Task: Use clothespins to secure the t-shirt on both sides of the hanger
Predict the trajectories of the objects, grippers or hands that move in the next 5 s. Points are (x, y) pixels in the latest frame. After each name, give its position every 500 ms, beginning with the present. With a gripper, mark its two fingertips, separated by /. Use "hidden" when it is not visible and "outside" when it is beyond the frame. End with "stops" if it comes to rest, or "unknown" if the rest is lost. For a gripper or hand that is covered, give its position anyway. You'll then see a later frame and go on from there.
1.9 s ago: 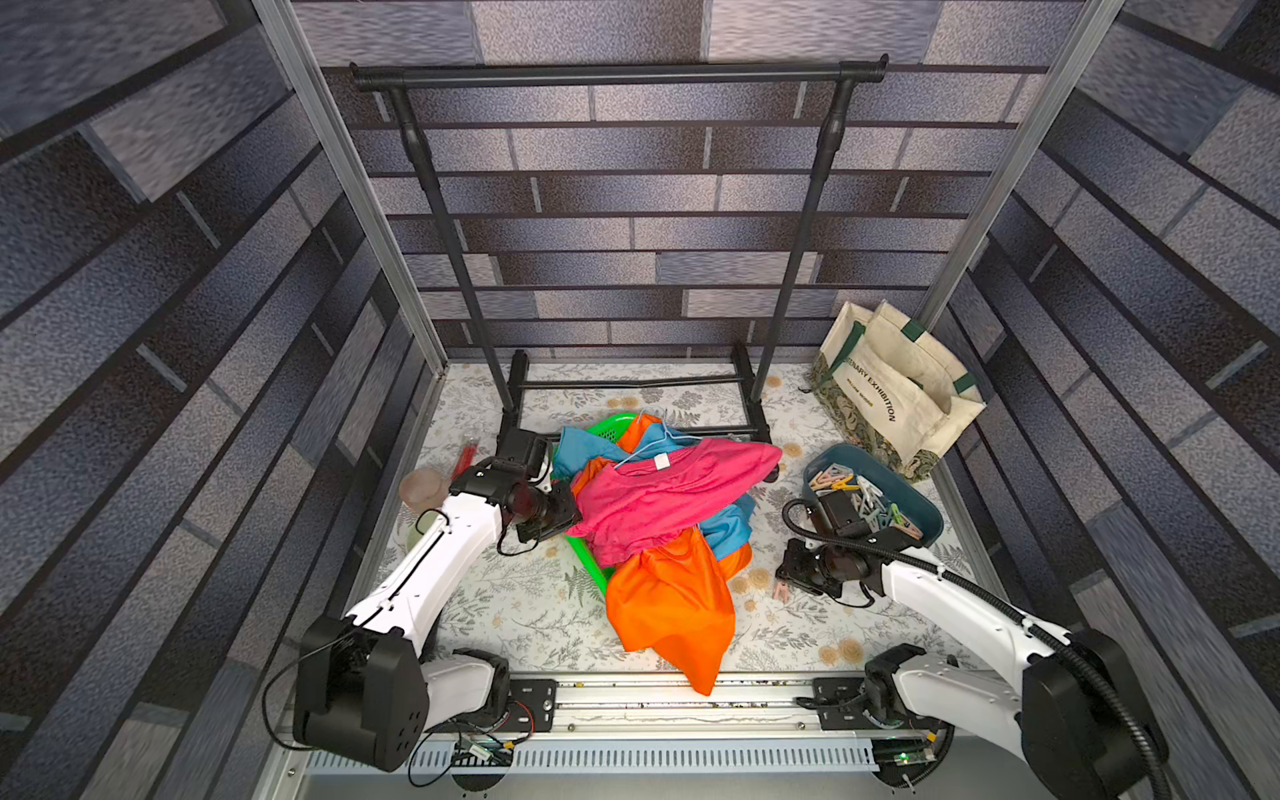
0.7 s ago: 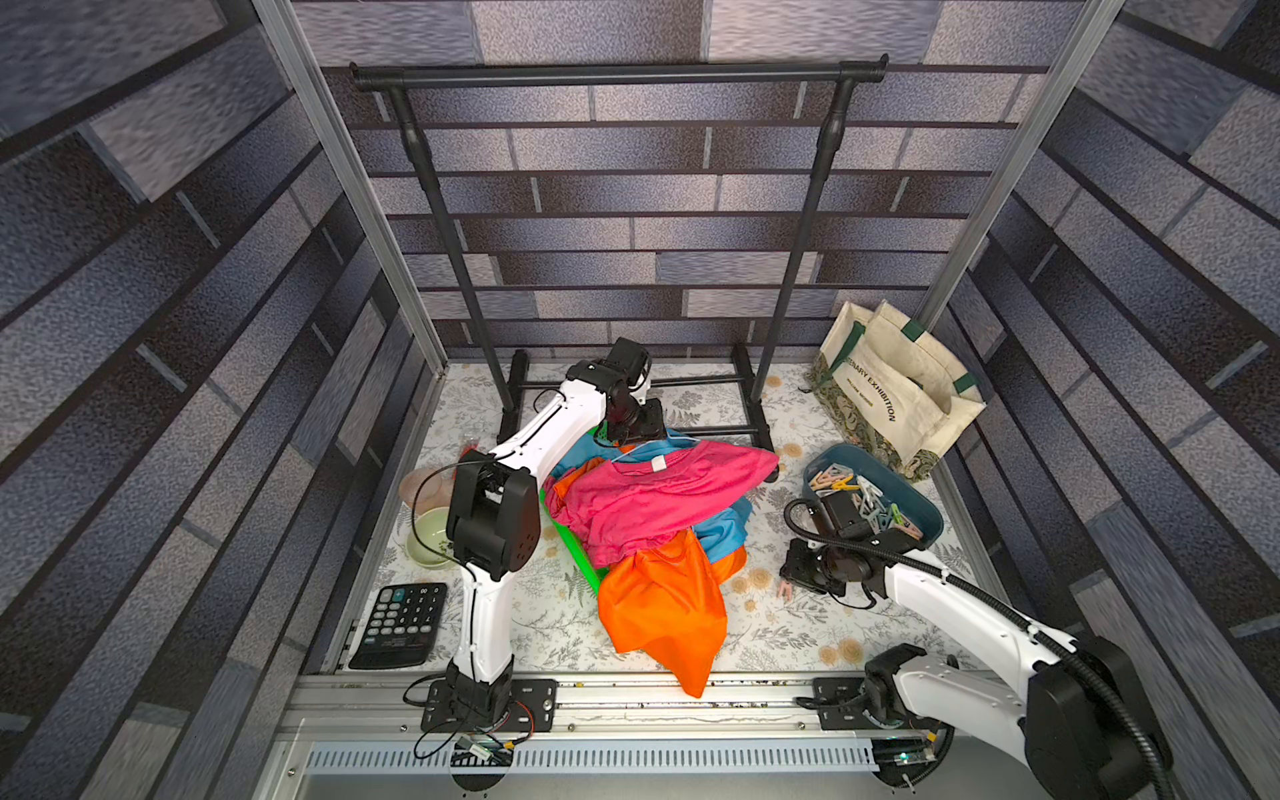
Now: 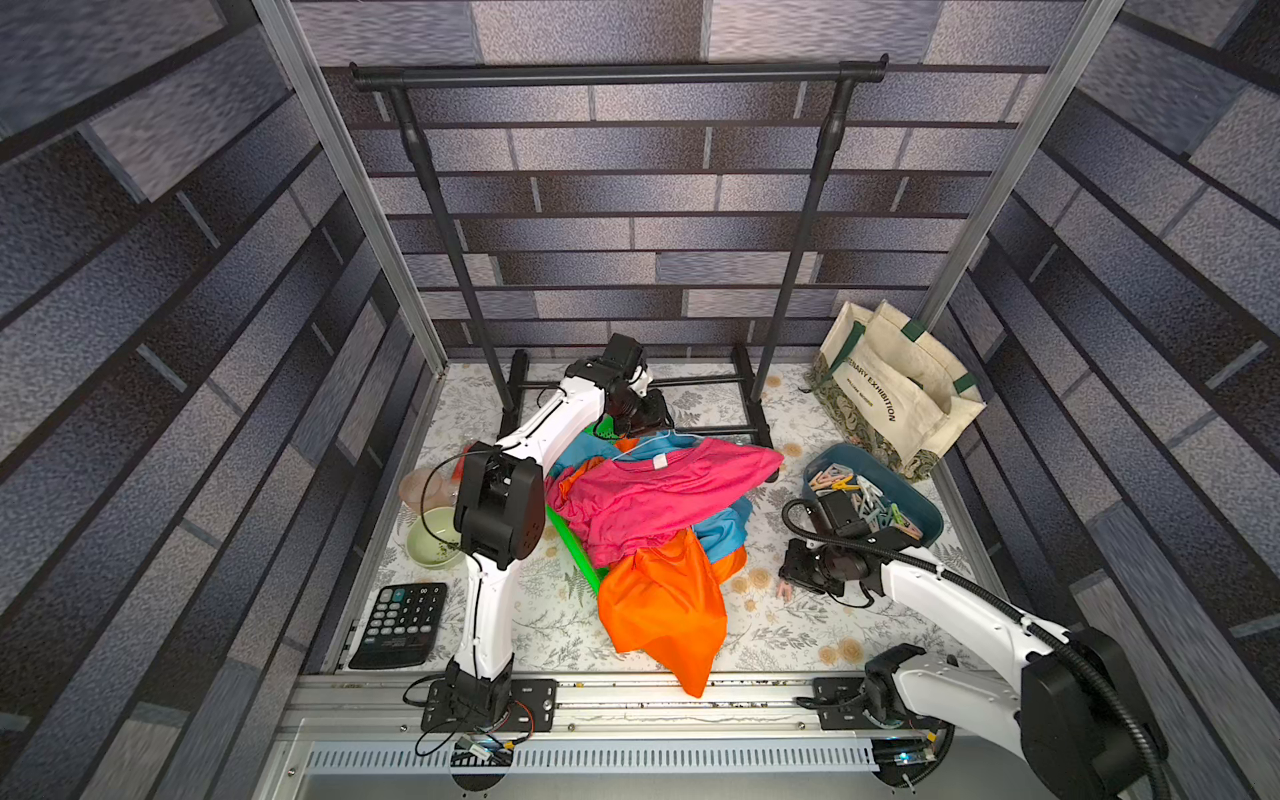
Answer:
pink t-shirt: (652, 498) (654, 498) (653, 497) (643, 482) (619, 435) (612, 443) (629, 499) (634, 526) (668, 514) stops
light blue wire hanger: (662, 456) (662, 456) (661, 454) (652, 418) (622, 308) (612, 314) (637, 419) (644, 464) (660, 474) stops
pink clothespin: (784, 590) (784, 590) (785, 590) (787, 583) (781, 549) (771, 526) (754, 514) (766, 522) (762, 524) stops
orange t-shirt: (658, 572) (658, 572) (658, 572) (660, 568) (668, 554) stops
blue t-shirt: (672, 484) (672, 484) (673, 484) (682, 484) (698, 482) (699, 482) (703, 482) (706, 482) (720, 492) stops
robot's left gripper: (655, 430)/(672, 425) (665, 422)/(684, 418) (669, 429)/(677, 427) (657, 391)/(660, 390) (596, 247)/(600, 247) (572, 259)/(576, 258) (615, 371)/(618, 370) (606, 440)/(620, 434) (628, 459)/(646, 451) (610, 451)/(629, 441) (576, 490)/(597, 471)
robot's right gripper: (782, 573)/(788, 576) (781, 573)/(788, 576) (782, 573)/(789, 576) (785, 568)/(792, 571) (781, 529)/(787, 531) (772, 504)/(778, 506) (756, 500)/(761, 501) (765, 504)/(771, 506) (762, 507)/(768, 509) (758, 510)/(763, 512) (752, 512)/(757, 513)

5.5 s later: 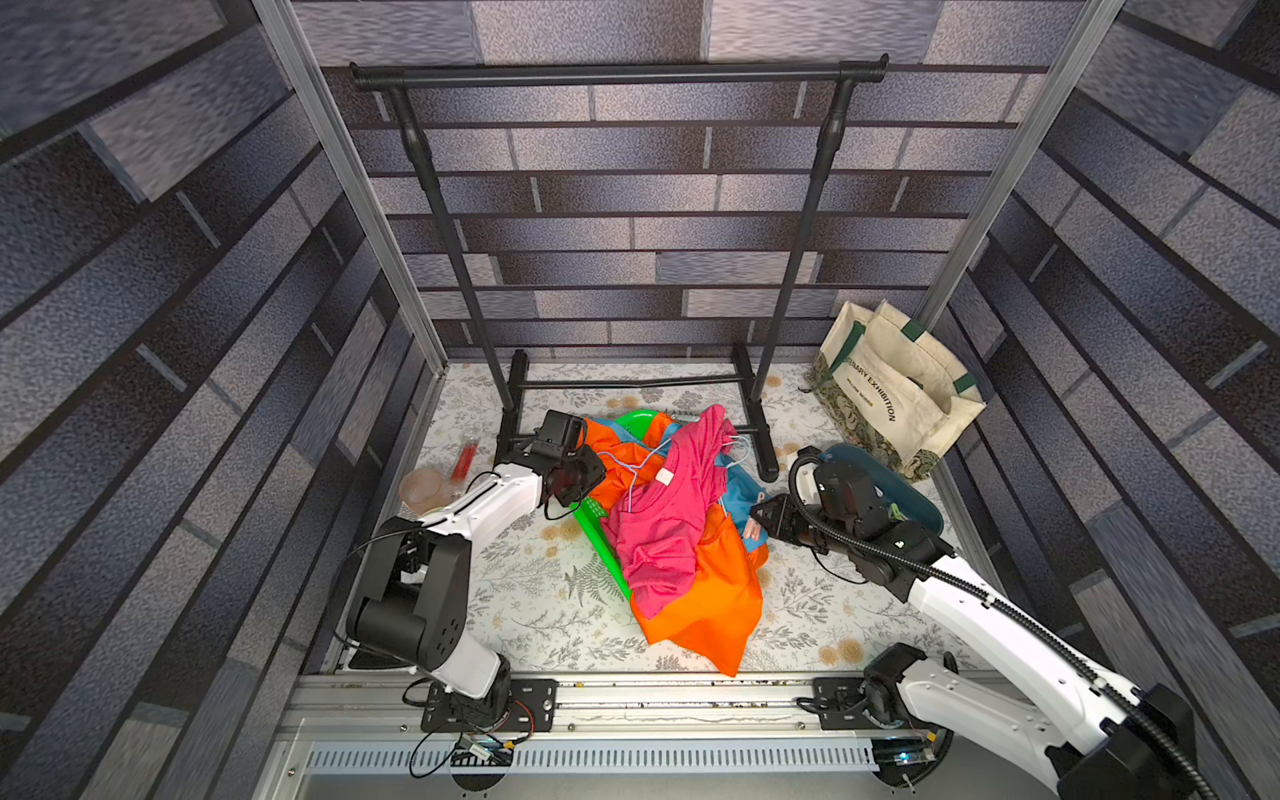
light blue wire hanger: (658, 474) (658, 474) (656, 470) (656, 463) (641, 432) stops
pink clothespin: (752, 528) (752, 528) (752, 528) (750, 530) (718, 476) (664, 481) (626, 482) (614, 482) (607, 484) (605, 482) hidden
robot's left gripper: (593, 482)/(602, 473) (593, 461)/(598, 457) (597, 441)/(605, 433) (604, 426)/(605, 425) (610, 372)/(612, 372) (608, 360)/(611, 360) (609, 358)/(611, 357) (611, 361)/(613, 361) (602, 364)/(604, 363) (595, 363)/(597, 363) (594, 351)/(597, 350)
robot's right gripper: (751, 512)/(756, 514) (750, 513)/(756, 515) (750, 513)/(755, 515) (749, 515)/(755, 516) (716, 470)/(721, 470) (657, 473)/(664, 470) (627, 468)/(633, 465) (614, 472)/(621, 470) (595, 494)/(604, 489) (579, 508)/(610, 490) (591, 501)/(625, 486)

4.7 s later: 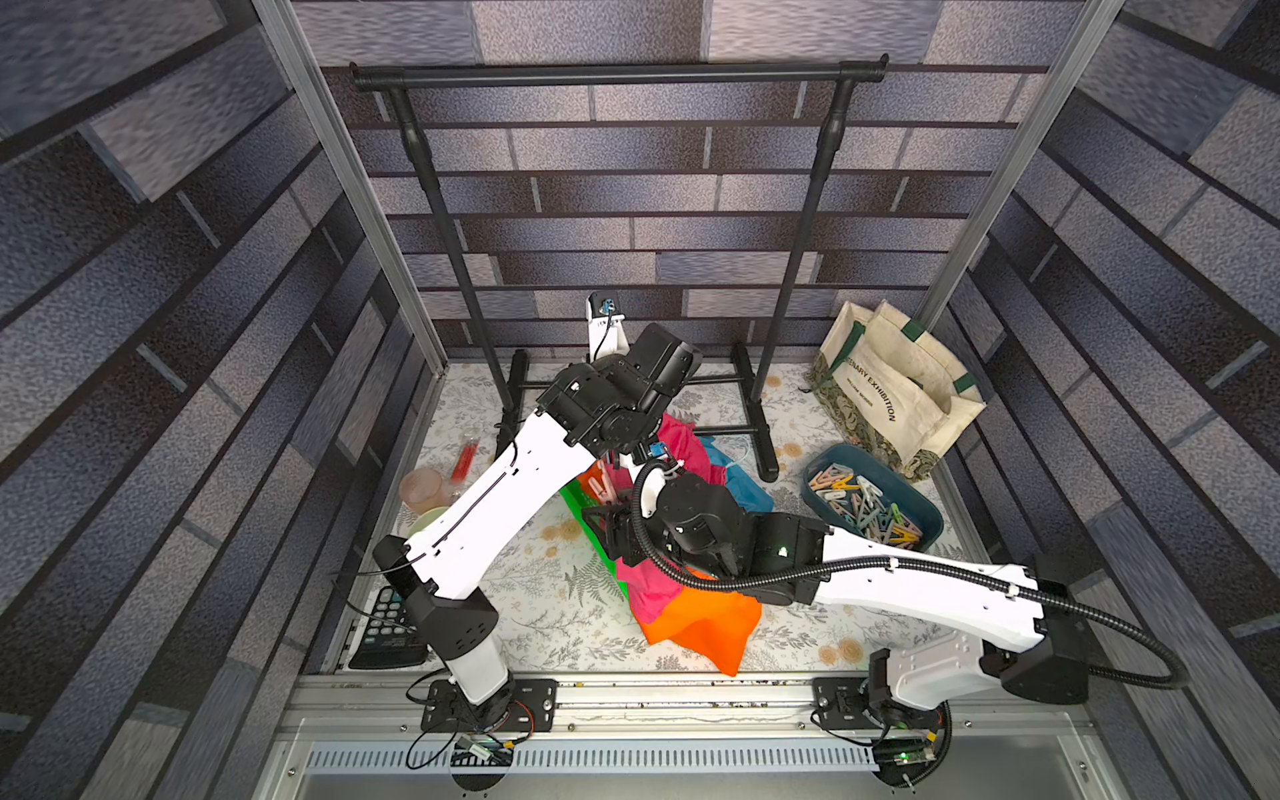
pink clothespin: (604, 482) hidden hidden hidden hidden hidden (655, 468) (640, 467) (633, 481) (604, 503) (565, 528)
robot's left gripper: (594, 359)/(596, 359) (598, 350)/(600, 350) (596, 352)/(598, 351) (595, 352)/(597, 351) (601, 354)/(603, 354) (602, 354)/(605, 354) (604, 355)/(606, 355) (607, 358)/(609, 357) (606, 359)/(608, 359) (595, 354)/(597, 354) (621, 360)/(623, 360)
robot's right gripper: (585, 510)/(617, 493) (603, 493)/(636, 476) (612, 484)/(648, 459) (600, 470)/(637, 447) (621, 456)/(643, 443) (657, 440)/(671, 434) (650, 443)/(656, 441) (639, 437)/(645, 435) (633, 450)/(639, 448) (622, 496)/(641, 482) (696, 452)/(722, 431)

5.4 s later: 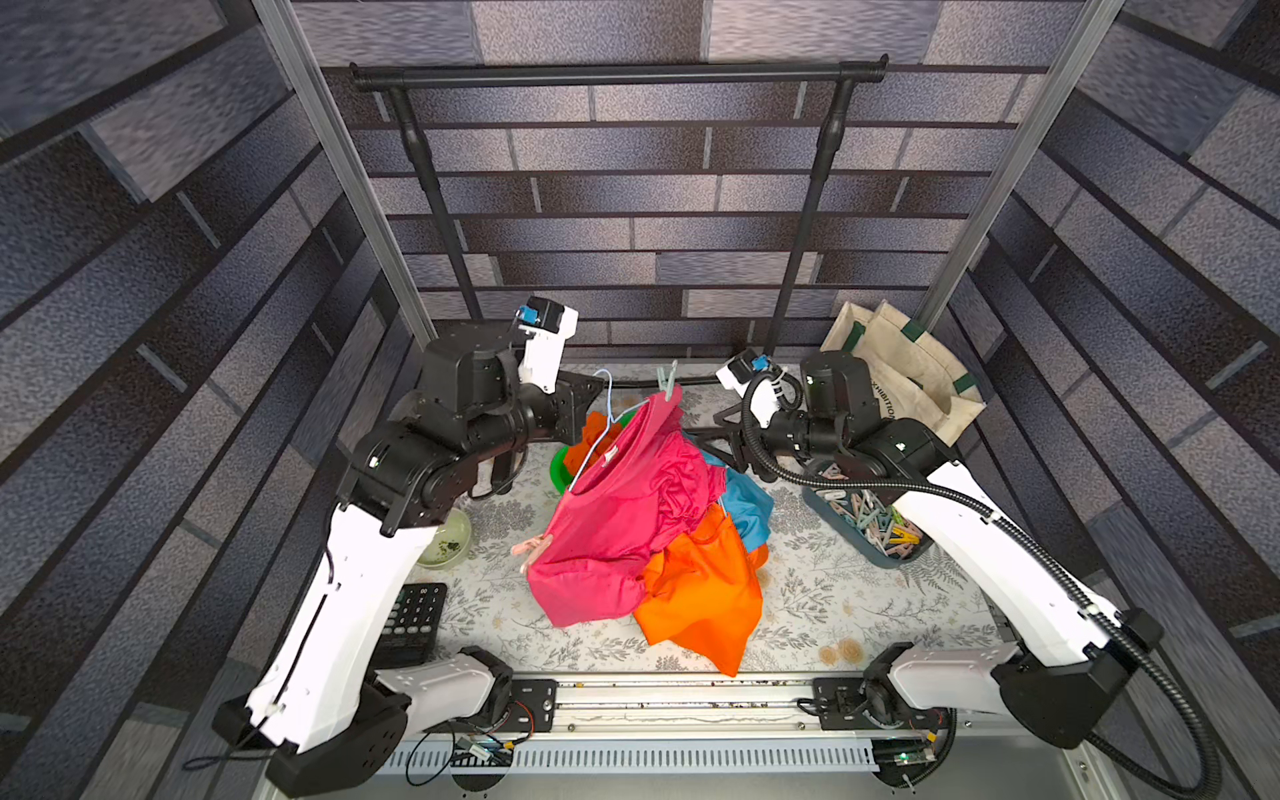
pink t-shirt: (622, 516) (615, 518) (610, 511) (618, 489) (661, 458) (715, 365) (773, 300) (743, 308) (741, 300) (745, 296) (747, 289)
light blue wire hanger: (602, 444) (611, 458) (614, 447) (616, 420) (647, 361) (733, 205) (788, 123) (752, 160) stops
pink clothespin: (532, 550) (500, 562) (491, 540) (492, 480) (555, 404) (644, 224) (711, 118) (660, 154) (643, 157) stops
mint green clothespin: (666, 380) (709, 397) (722, 394) (732, 392) (756, 354) (834, 244) (873, 172) (840, 214) (850, 212) stops
robot's left gripper: (600, 383)/(602, 384) (599, 402)/(601, 403) (604, 386)/(606, 388) (585, 352)/(619, 378) (430, 295)/(500, 273) (434, 370)/(499, 347) (471, 397)/(530, 377) (544, 404)/(603, 399) (654, 421)/(703, 425) (719, 405)/(763, 410) (719, 405)/(720, 405)
robot's right gripper: (699, 440)/(716, 419) (720, 405)/(728, 382) (714, 434)/(715, 422) (726, 437)/(726, 436) (748, 411)/(748, 410) (837, 279)/(839, 279) (846, 214)/(848, 214) (802, 294)/(835, 292) (795, 437)/(826, 441) (786, 476)/(809, 480) (790, 481)/(813, 485)

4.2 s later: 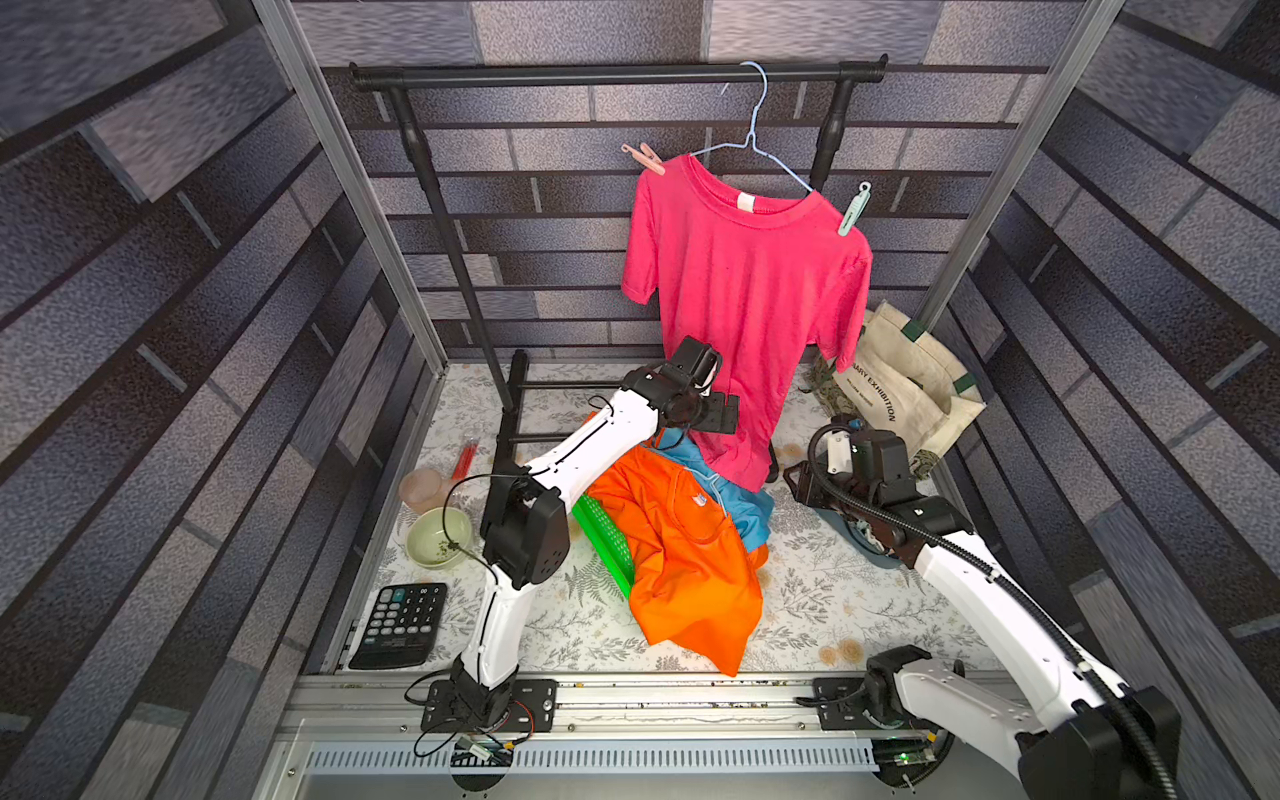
pink t-shirt: (744, 300) (746, 293) (748, 286) (745, 279) (731, 276) stops
pink clothespin: (644, 158) (647, 157) (650, 157) (650, 151) (643, 138) (646, 142) (665, 134) stops
mint green clothespin: (854, 208) (852, 210) (850, 212) (845, 215) (835, 222) (830, 228) (821, 234) stops
robot's left gripper: (693, 415)/(737, 419) (716, 420)/(737, 420) (724, 366)/(725, 366) (709, 296)/(711, 295) (689, 359)/(726, 342) (699, 365)/(750, 364) (634, 365)/(690, 364) (498, 282)/(572, 263) (323, 211)/(425, 185) (427, 324)/(495, 301) (532, 409)/(585, 394)
robot's right gripper: (786, 472)/(809, 476) (788, 476)/(811, 480) (790, 484)/(813, 487) (791, 488)/(813, 492) (785, 491)/(807, 494) (763, 500)/(778, 500) (737, 528)/(755, 523) (721, 526)/(737, 522) (707, 523)/(722, 520) (706, 518)/(718, 517) (708, 511)/(711, 511)

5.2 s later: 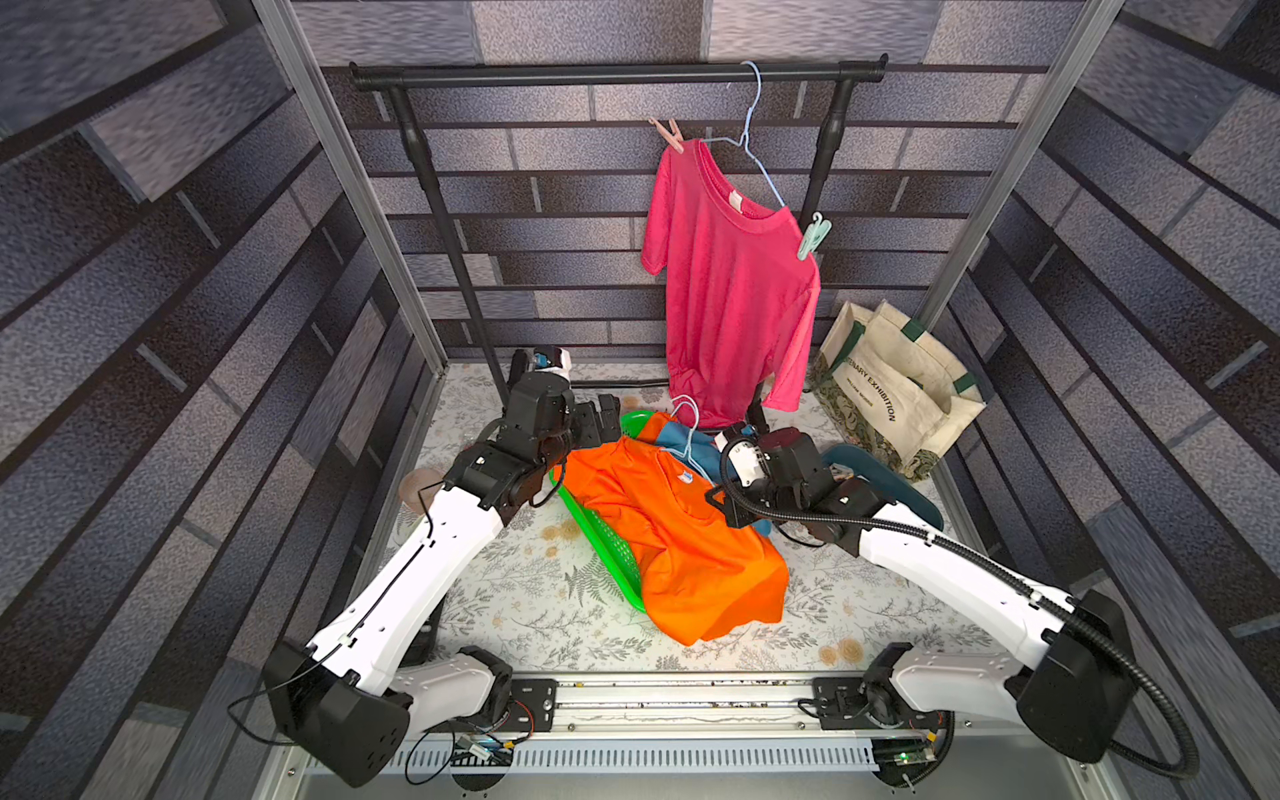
white wire hanger: (686, 460) (672, 470) (670, 470) (670, 470) (670, 470) (670, 470) (675, 473) (685, 479) (702, 486) stops
robot's left gripper: (566, 411)/(619, 405) (648, 449)/(682, 454) (648, 417)/(672, 417) (654, 409)/(679, 408) (603, 420)/(638, 405) (634, 418)/(653, 403) (648, 416)/(662, 404) (659, 421)/(671, 410) (663, 477)/(684, 474) (702, 460)/(717, 464) (707, 458)/(720, 464)
robot's right gripper: (705, 499)/(708, 498) (694, 506)/(695, 506) (692, 508)/(694, 507) (693, 509)/(694, 508) (693, 509)/(694, 508) (693, 509)/(694, 508) (689, 513)/(699, 507) (680, 512)/(715, 492) (719, 485)/(726, 481) (774, 484)/(775, 484) (781, 489)/(781, 489)

